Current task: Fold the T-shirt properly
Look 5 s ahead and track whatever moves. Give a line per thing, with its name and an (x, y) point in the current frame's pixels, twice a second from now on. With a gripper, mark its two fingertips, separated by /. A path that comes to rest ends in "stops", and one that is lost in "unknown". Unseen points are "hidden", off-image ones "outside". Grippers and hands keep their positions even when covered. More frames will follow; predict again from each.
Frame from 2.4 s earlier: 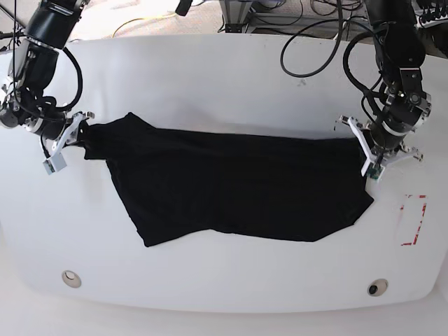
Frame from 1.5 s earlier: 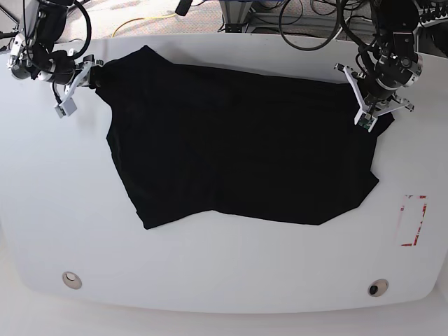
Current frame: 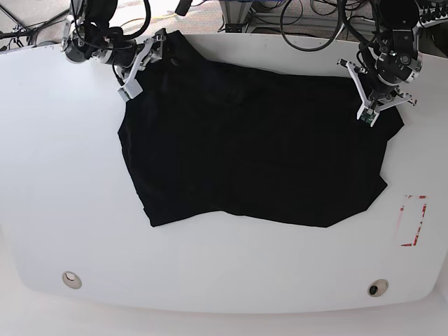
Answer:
black T-shirt: (253, 137) (255, 138) (255, 138) (252, 140) (249, 141) (246, 142) (246, 142) (246, 141) (247, 141) (257, 142) (266, 141)
robot's left gripper: (367, 104)/(361, 101) (367, 104)/(361, 101) (367, 104)/(361, 101) (367, 104)/(361, 101) (364, 122)/(362, 121) (360, 128)/(345, 121) (414, 137)/(391, 130) (400, 141)/(379, 133) (386, 126)/(369, 119) (387, 119)/(386, 118) (411, 120)/(410, 120)
robot's right gripper: (185, 65)/(164, 74) (194, 63)/(185, 67) (194, 71)/(188, 74) (166, 74)/(165, 74) (151, 100)/(151, 100) (146, 110)/(146, 110) (145, 110)/(144, 110) (145, 109)/(145, 109) (145, 110)/(144, 110) (144, 110)/(144, 110) (134, 108)/(134, 109)

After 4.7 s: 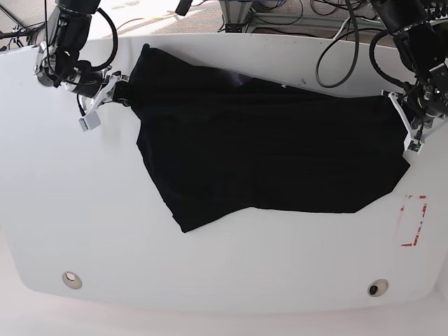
robot's left gripper: (405, 120)/(403, 119) (425, 117)/(424, 117) outside/(423, 108) (439, 121)/(410, 114) (402, 112)/(374, 104) (386, 111)/(359, 103) (400, 113)/(371, 105) (390, 107)/(363, 99) (363, 107)/(362, 107) (379, 121)/(378, 120) (384, 131)/(384, 131)
robot's right gripper: (139, 106)/(138, 106) (133, 110)/(133, 110) (127, 111)/(126, 111) (127, 111)/(126, 111) (128, 111)/(128, 111) (128, 111)/(128, 111) (128, 111)/(127, 111) (128, 111)/(127, 111) (128, 111)/(127, 111) (128, 110)/(128, 110) (130, 125)/(130, 126)

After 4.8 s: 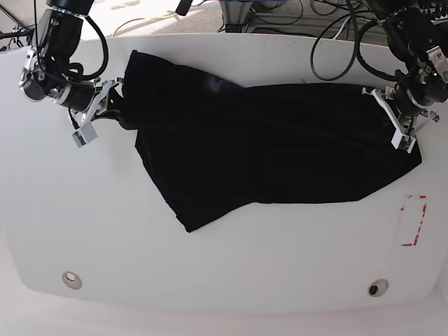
black T-shirt: (266, 141) (260, 146) (261, 149) (272, 147) (277, 136) (281, 129) stops
robot's left gripper: (382, 127)/(381, 126) (391, 147)/(390, 147) (407, 172)/(406, 172) (420, 168)/(419, 168) (431, 131)/(430, 130) (431, 119)/(430, 118) (428, 108)/(427, 108) (419, 111)/(418, 111) (430, 116)/(410, 110) (433, 131)/(410, 122) (423, 116)/(401, 107)
robot's right gripper: (131, 119)/(130, 119) (121, 146)/(121, 146) (128, 155)/(127, 155) (154, 124)/(153, 124) (159, 89)/(159, 89) (164, 79)/(163, 80) (160, 82)/(159, 82) (153, 93)/(153, 93) (158, 86)/(136, 100) (157, 76)/(134, 92) (160, 67)/(135, 80)

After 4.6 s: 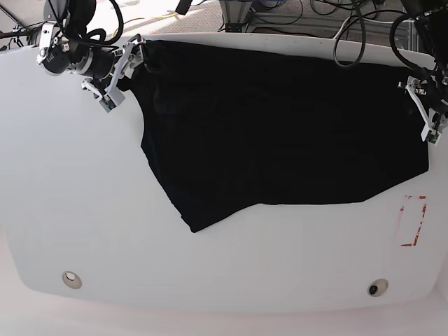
black T-shirt: (279, 129) (279, 130) (280, 131) (263, 127) (246, 123) (232, 120) stops
robot's left gripper: (431, 125)/(408, 115) (423, 118)/(400, 108) (423, 117)/(400, 108) (415, 108)/(392, 99) (398, 95)/(375, 87) (402, 107)/(378, 98) (407, 133)/(382, 125) (407, 133)/(383, 125) (407, 133)/(382, 124) (426, 133)/(396, 128) (426, 145)/(395, 151)
robot's right gripper: (157, 72)/(134, 87) (160, 66)/(135, 79) (168, 77)/(147, 85) (134, 78)/(132, 78) (104, 79)/(103, 80) (103, 91)/(81, 98) (94, 142)/(74, 144) (101, 183)/(84, 181) (127, 193)/(111, 191) (150, 198)/(138, 197) (148, 192)/(146, 192)

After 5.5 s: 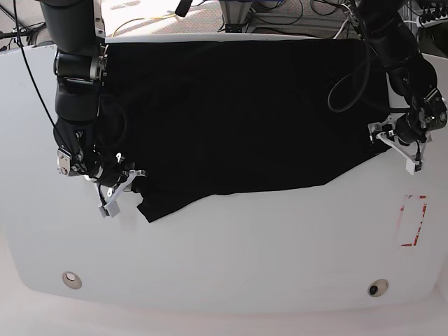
black T-shirt: (232, 119) (232, 120) (233, 120) (227, 108) (232, 95) (236, 89) (238, 88) stops
robot's left gripper: (403, 146)/(374, 152) (374, 156)/(369, 157) (372, 161)/(371, 161) (369, 153)/(368, 153) (370, 145)/(369, 144) (379, 147)/(378, 146) (383, 141)/(380, 140) (389, 150)/(368, 140) (411, 141)/(392, 140) (389, 135)/(373, 134) (377, 135)/(376, 135)
robot's right gripper: (147, 192)/(145, 192) (145, 191)/(144, 191) (136, 197)/(135, 198) (108, 172)/(106, 173) (112, 121)/(110, 121) (116, 95)/(115, 95) (126, 77)/(107, 84) (127, 80)/(107, 86) (130, 81)/(111, 87) (129, 83)/(110, 89) (137, 108)/(132, 110)

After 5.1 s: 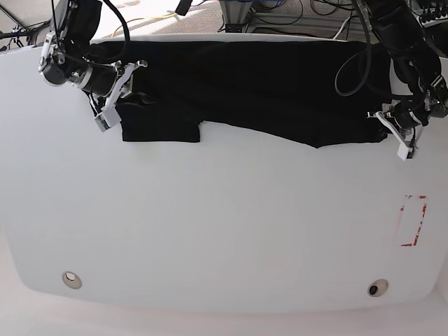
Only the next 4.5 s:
black T-shirt: (242, 88) (240, 96) (239, 104) stops
robot's left gripper: (377, 135)/(376, 135) (389, 154)/(388, 154) (368, 147)/(367, 146) (388, 127)/(374, 118) (393, 142)/(377, 132) (416, 142)/(401, 138) (418, 119)/(405, 121) (403, 133)/(391, 135) (408, 140)/(395, 142) (410, 146)/(397, 147)
robot's right gripper: (152, 104)/(148, 106) (169, 96)/(165, 97) (167, 100)/(164, 101) stops

